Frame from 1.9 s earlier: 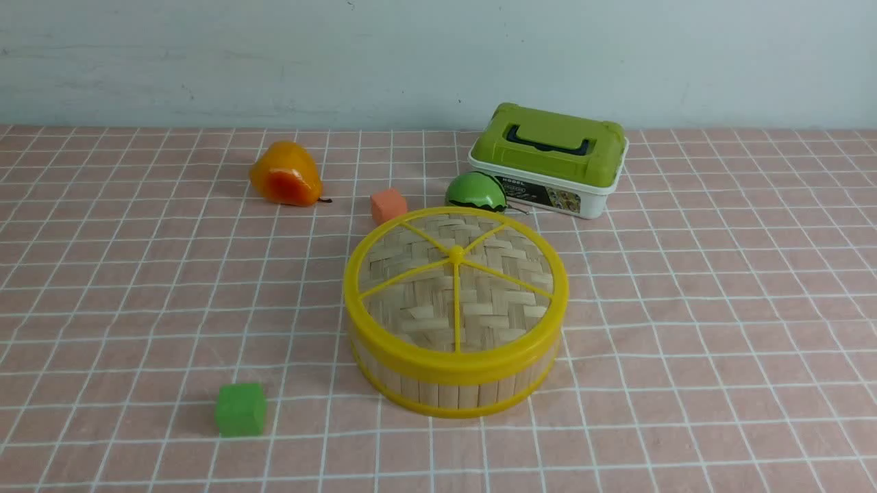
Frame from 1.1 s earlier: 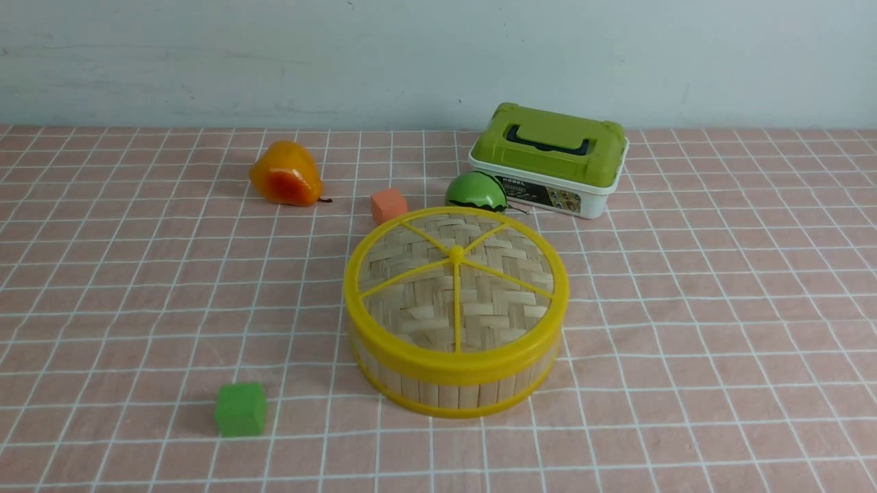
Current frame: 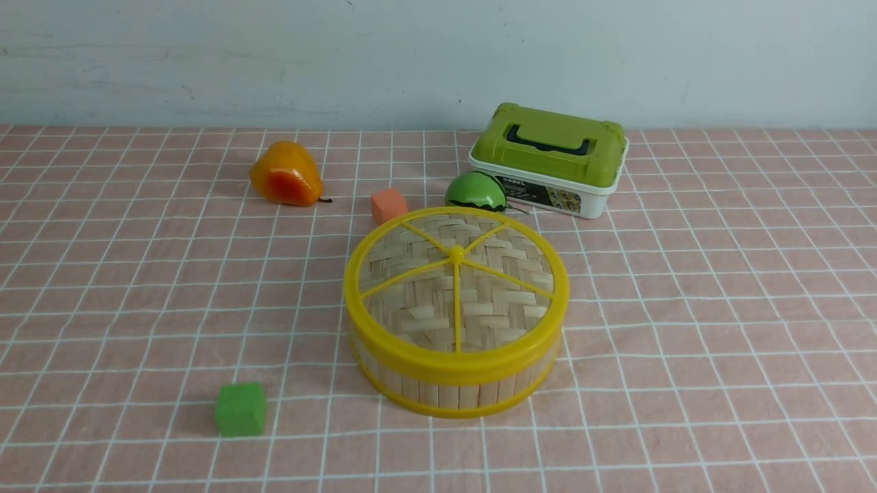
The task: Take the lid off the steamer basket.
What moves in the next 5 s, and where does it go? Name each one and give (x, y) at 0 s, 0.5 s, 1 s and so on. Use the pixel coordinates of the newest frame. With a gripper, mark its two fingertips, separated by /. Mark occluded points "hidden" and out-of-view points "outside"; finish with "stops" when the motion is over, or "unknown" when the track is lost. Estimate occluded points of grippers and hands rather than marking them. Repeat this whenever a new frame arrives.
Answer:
yellow-rimmed woven steamer lid: (456, 290) (456, 290) (456, 290) (456, 290) (456, 290) (456, 290) (456, 290) (487, 227) (526, 148) (618, 170) (748, 315)
robot's right gripper: outside outside outside outside (716, 98)/(718, 97) (506, 189)/(509, 187) (434, 253)/(477, 229) (444, 260)/(468, 250) (458, 201)/(466, 197) (670, 95)/(681, 90) (734, 274)/(744, 272)

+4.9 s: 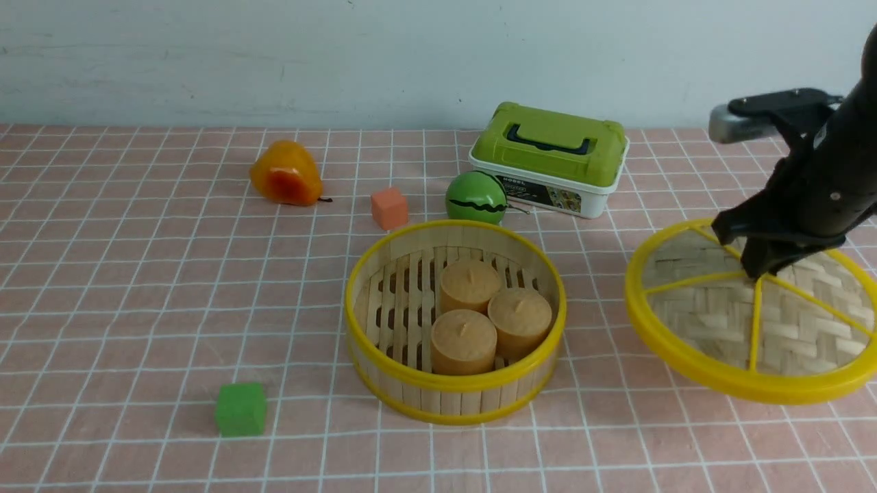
yellow-rimmed woven steamer lid: (756, 310) (715, 337) (708, 344) stops
robot's right gripper: (750, 264)/(760, 262) (706, 301)/(721, 298) (771, 143)/(818, 136) outside outside outside outside outside stops

